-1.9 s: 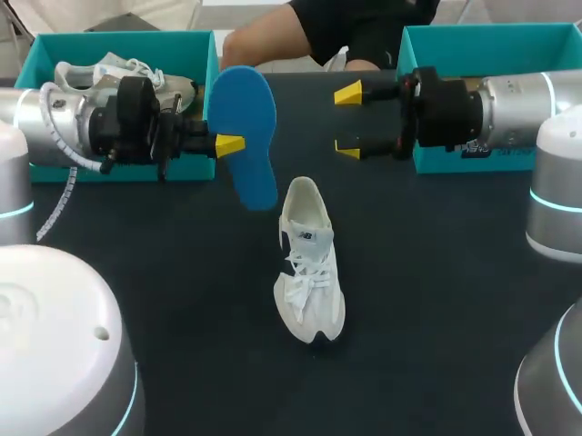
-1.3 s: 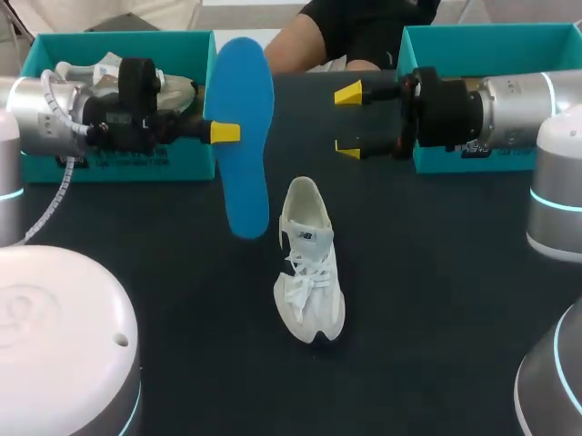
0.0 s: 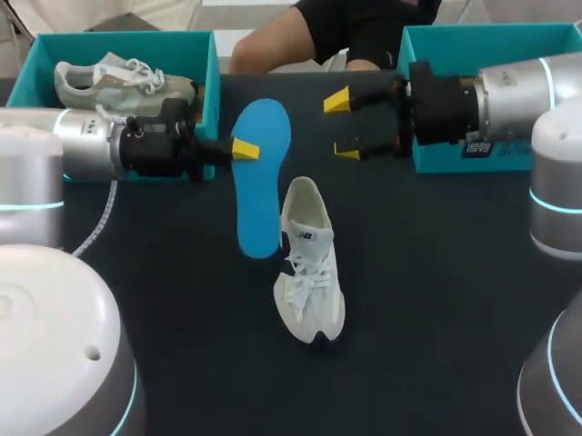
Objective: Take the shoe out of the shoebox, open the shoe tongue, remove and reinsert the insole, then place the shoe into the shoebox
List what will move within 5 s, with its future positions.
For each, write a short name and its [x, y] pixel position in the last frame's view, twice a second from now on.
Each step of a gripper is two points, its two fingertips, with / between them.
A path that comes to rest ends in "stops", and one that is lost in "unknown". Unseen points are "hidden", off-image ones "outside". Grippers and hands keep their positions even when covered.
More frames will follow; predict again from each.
robot's right gripper: [324, 114]/[334, 150] [308, 118]/[331, 151] [288, 107]/[325, 135] [282, 113]/[328, 135] [262, 119]/[317, 129] [253, 124]/[312, 127] [246, 132]/[305, 133] [240, 135]/[300, 134] [242, 135]/[301, 137] [264, 133]/[320, 145] [277, 127]/[325, 151]

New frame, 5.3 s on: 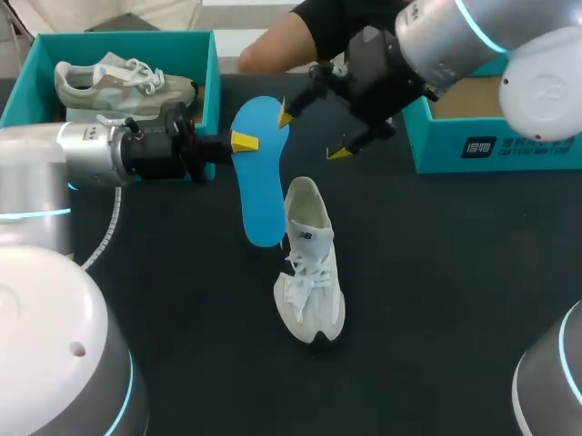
blue and black insole: [261, 167] [261, 167] [261, 167] [261, 167] [261, 167] [261, 167] [260, 165] [256, 144] [250, 121] [244, 108] [239, 96]
robot's left gripper: [258, 151]/[257, 148] [258, 151]/[257, 148] [258, 151]/[257, 148] [258, 151]/[257, 148] [258, 151]/[257, 148] [258, 151]/[257, 148] [260, 153]/[259, 151] [250, 139]/[250, 138] [246, 122]/[245, 123] [242, 114]/[242, 116] [237, 107]/[236, 110]
robot's right gripper: [281, 130]/[325, 156] [296, 125]/[330, 155] [306, 126]/[332, 159] [317, 130]/[333, 165] [318, 131]/[333, 167] [315, 125]/[326, 160] stops

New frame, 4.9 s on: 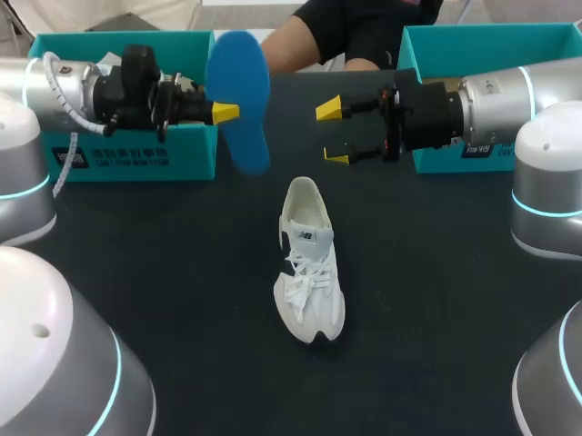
blue and black insole: [240, 97] [238, 99] [240, 109] [244, 116] [250, 122] [270, 124] [288, 124] [296, 125] [295, 125] [295, 121] [296, 116]
robot's left gripper: [239, 111]/[239, 114] [240, 112]/[240, 115] [241, 115]/[241, 118] [241, 120]/[242, 124] [247, 123]/[246, 126] [268, 123]/[268, 125] [286, 125]/[286, 127] [294, 128]/[294, 130] [293, 127]/[293, 129] [270, 115]/[271, 140] [240, 118]/[241, 170]
robot's right gripper: [316, 122]/[324, 156] [316, 122]/[324, 156] [316, 122]/[324, 156] [316, 122]/[324, 156] [302, 127]/[309, 162] [286, 132]/[292, 157] [285, 139]/[287, 150] [284, 140]/[286, 147] [285, 145]/[286, 146] [286, 145]/[286, 146] [287, 138]/[287, 139]

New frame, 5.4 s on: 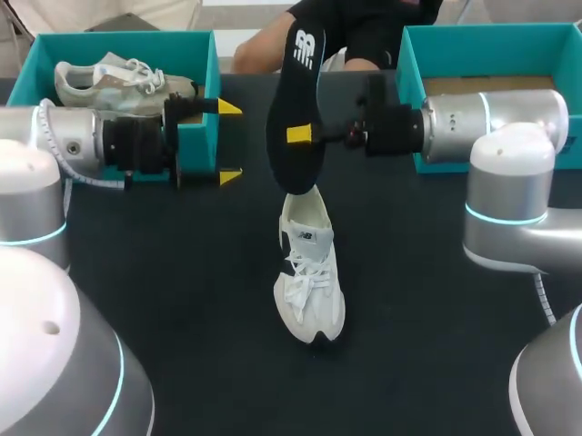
blue and black insole: [297, 112] [303, 109] [301, 118] [303, 128] [305, 136] [306, 138] [305, 158] [303, 186] [306, 194] [306, 194] [306, 210]
robot's left gripper: [241, 119]/[241, 171] [242, 158]/[238, 207] [255, 176]/[244, 221] [264, 191]/[253, 234] [274, 192]/[264, 234] [279, 192]/[271, 234] stops
robot's right gripper: [287, 141]/[287, 141] [293, 148]/[293, 148] [290, 147]/[290, 147] [294, 164]/[294, 164] [295, 171]/[295, 171] [297, 170]/[297, 169] [296, 190]/[296, 189] [295, 216]/[295, 215] [299, 224]/[300, 223] [297, 201]/[299, 198] [300, 222]/[301, 222]

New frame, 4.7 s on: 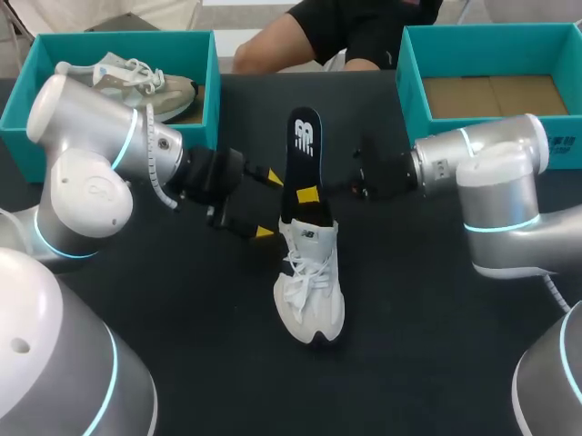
blue and black insole: [306, 193] [307, 215] [306, 220] [305, 224] [305, 231] [305, 238] [306, 243] [306, 249] stops
robot's right gripper: [298, 201]/[298, 201] [303, 231]/[303, 231] [301, 215]/[303, 213] [304, 219]/[304, 219] [304, 227]/[305, 227] [299, 209]/[300, 208] [301, 234]/[302, 234] [297, 220]/[300, 219] [298, 219]/[298, 219] [303, 233]/[304, 233] [299, 215]/[299, 215]

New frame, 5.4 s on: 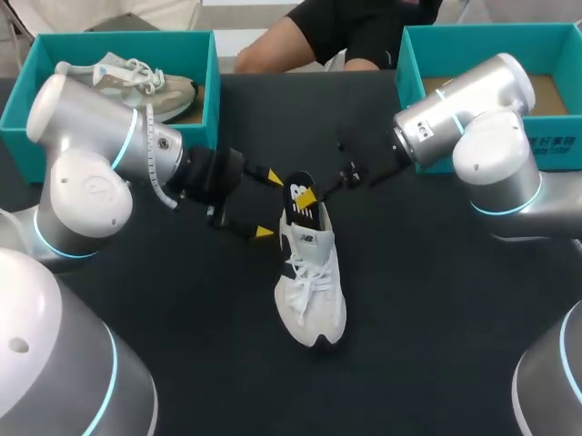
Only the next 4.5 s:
blue and black insole: [307, 249] [308, 252] [306, 254] [307, 261] stops
robot's right gripper: [298, 209]/[299, 209] [304, 223]/[308, 223] [304, 230]/[305, 230] [306, 241]/[306, 241] [301, 228]/[307, 228] [306, 226]/[306, 226] [303, 231]/[309, 231] [300, 216]/[305, 216] [291, 177]/[298, 175] [312, 179]/[318, 179]

